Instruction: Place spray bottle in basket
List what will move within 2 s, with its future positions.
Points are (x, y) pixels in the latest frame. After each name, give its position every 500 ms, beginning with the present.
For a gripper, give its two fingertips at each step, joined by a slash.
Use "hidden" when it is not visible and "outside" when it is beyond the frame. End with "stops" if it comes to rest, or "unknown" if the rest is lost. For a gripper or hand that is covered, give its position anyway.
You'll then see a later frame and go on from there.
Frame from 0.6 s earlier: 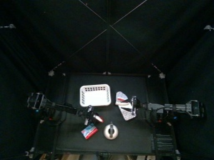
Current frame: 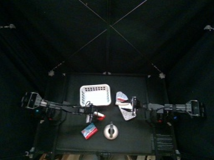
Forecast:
spray bottle with red and white head: (96, 116) (97, 105) (97, 98) (98, 98) (99, 99)
left gripper: (99, 114)/(98, 118) (101, 101)/(100, 105) (101, 93)/(101, 98) (102, 94)/(102, 98) (103, 94)/(103, 98)

